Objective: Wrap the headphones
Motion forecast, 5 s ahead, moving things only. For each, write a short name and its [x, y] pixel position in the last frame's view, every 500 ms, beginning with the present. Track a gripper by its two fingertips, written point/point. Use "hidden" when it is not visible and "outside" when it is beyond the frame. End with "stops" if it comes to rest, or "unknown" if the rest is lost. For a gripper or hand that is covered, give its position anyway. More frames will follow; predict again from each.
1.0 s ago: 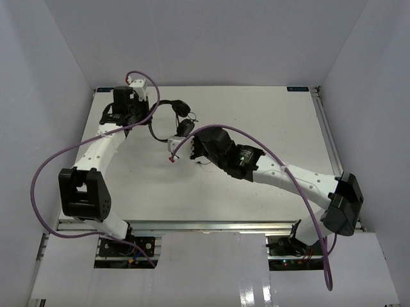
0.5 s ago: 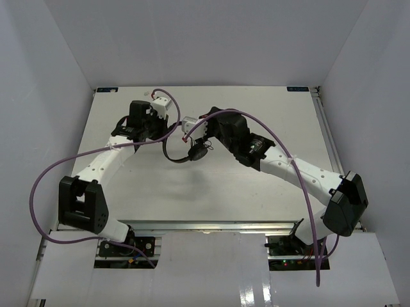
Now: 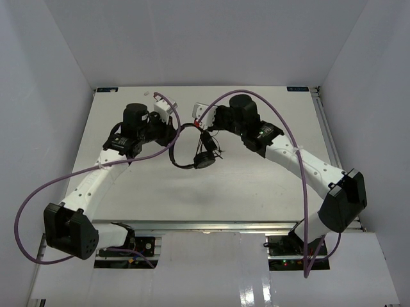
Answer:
black wired headphones: [194, 146] [196, 144] [196, 123] [194, 106] [165, 95] [162, 95] [186, 126] [199, 154] [202, 158] stops
robot's left gripper: [179, 134]/[179, 134] [180, 132]/[180, 132] [183, 108]/[183, 108] [173, 91]/[173, 91] [144, 90]/[144, 90] [139, 97]/[139, 97] [157, 118]/[157, 118] [188, 146]/[188, 146] stops
robot's right gripper: [210, 110]/[210, 110] [206, 118]/[206, 117] [195, 130]/[195, 128] [182, 149]/[182, 147] [190, 153]/[190, 153] [196, 153]/[196, 152] [201, 137]/[201, 136] [207, 130]/[207, 130] [215, 127]/[215, 127] [210, 140]/[210, 138] [209, 148]/[211, 140]

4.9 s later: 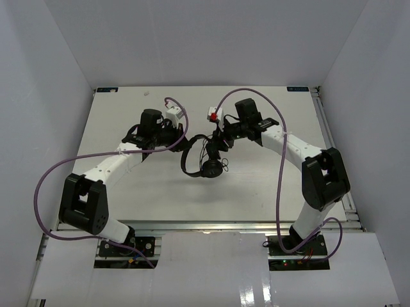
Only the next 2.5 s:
black wired headphones: [202, 156] [198, 152] [193, 148] [187, 144] stops
robot's left gripper: [190, 145]/[190, 145] [180, 143]/[180, 143] [175, 145]/[175, 145] [169, 140]/[169, 140] [162, 141]/[169, 140] [154, 134]/[173, 134]
robot's right gripper: [209, 149]/[210, 141] [214, 146]/[218, 134] [232, 143]/[239, 132] [241, 151]/[248, 139] [242, 156]/[248, 143] [246, 155]/[256, 140]

